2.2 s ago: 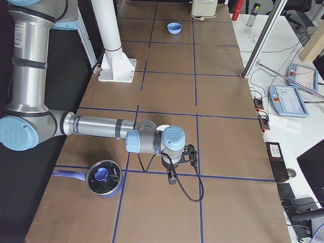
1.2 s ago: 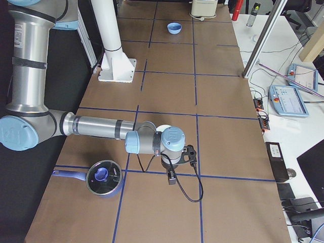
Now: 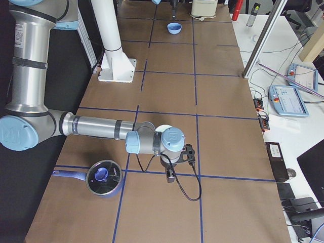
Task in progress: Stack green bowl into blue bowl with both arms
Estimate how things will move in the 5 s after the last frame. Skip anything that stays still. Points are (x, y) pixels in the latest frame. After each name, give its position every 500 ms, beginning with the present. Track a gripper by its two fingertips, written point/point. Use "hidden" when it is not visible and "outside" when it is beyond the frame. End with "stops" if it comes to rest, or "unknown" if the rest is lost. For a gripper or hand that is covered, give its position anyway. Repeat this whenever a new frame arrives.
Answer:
blue bowl: (174, 28) (174, 28) (175, 28) (174, 37) (174, 49) (173, 58) (172, 63) (172, 68) stops
left gripper: (171, 182)/(171, 178) (171, 182)/(170, 178) (171, 183)/(170, 178) (172, 180)/(172, 176) (174, 178)/(173, 173) (177, 174)/(176, 170) (180, 171)/(178, 166) (182, 167)/(181, 163) (180, 155)/(180, 151) (177, 142)/(177, 138) (171, 146)/(171, 142)
right gripper: (174, 19)/(174, 17) (175, 22)/(175, 21) (175, 26)/(175, 24) (174, 35)/(174, 33) (173, 45)/(173, 44) (172, 53)/(172, 52) (172, 57)/(172, 56) (172, 61)/(172, 59) outside outside outside

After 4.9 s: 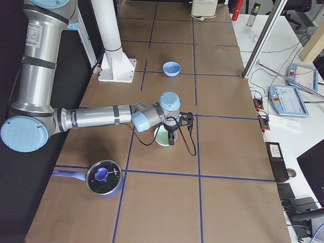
green bowl: (165, 135) (165, 135) (165, 134) (166, 132) (176, 92) (178, 71) (173, 67) stops
left gripper: (171, 145)/(171, 141) (167, 155)/(167, 149) (166, 151)/(166, 147) (165, 146)/(165, 144) (173, 103)/(173, 101) (173, 79)/(173, 77) (168, 72)/(169, 71) (165, 72)/(168, 71) (172, 80)/(175, 78) (184, 98)/(185, 95) (178, 129)/(180, 126)

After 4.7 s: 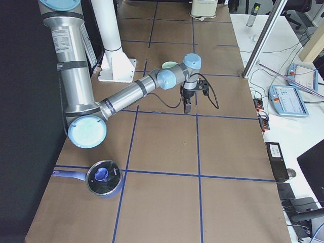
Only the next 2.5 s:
left gripper: (186, 113)/(188, 110) (174, 137)/(176, 134) (163, 161)/(163, 157) (157, 172)/(157, 168) stops

